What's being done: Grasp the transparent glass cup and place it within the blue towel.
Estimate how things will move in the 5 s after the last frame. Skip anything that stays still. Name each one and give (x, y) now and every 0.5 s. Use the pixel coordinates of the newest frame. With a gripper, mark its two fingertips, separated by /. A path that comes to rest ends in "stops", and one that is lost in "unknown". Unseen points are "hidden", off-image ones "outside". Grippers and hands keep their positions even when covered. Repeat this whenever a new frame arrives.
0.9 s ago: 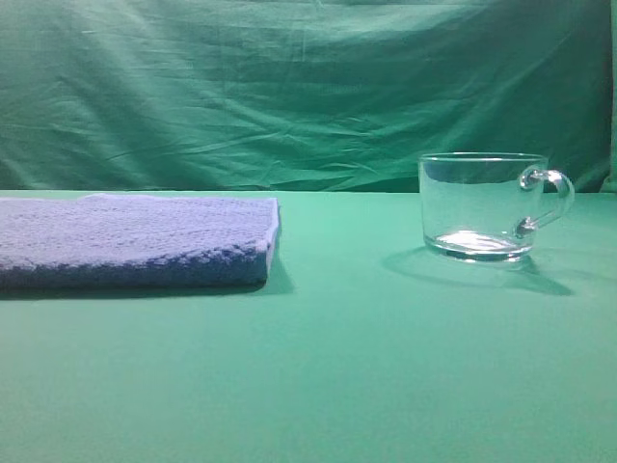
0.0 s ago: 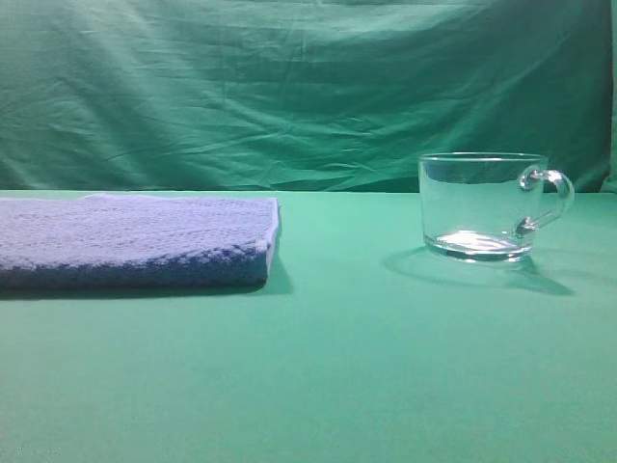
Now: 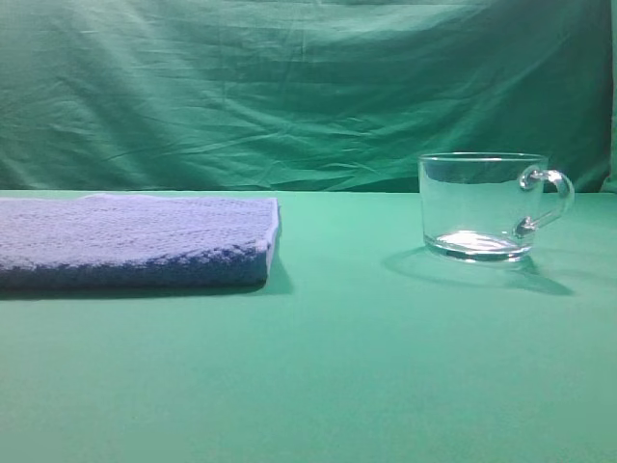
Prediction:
transparent glass cup: (487, 205) (487, 205) (487, 205) (487, 205) (487, 205) (487, 205) (481, 205) (473, 204) (373, 117) (170, 93) (63, 177)
black robot gripper: outside outside outside outside outside outside outside (524, 225)/(547, 223) (416, 131)/(436, 132) (206, 106)/(226, 107) (99, 168)/(130, 166)

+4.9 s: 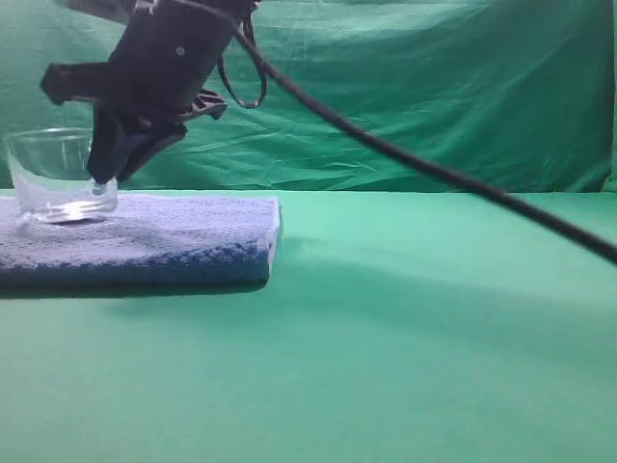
black robot gripper: (99, 181)/(121, 179) (98, 128)/(159, 122) outside outside outside outside outside outside outside outside outside

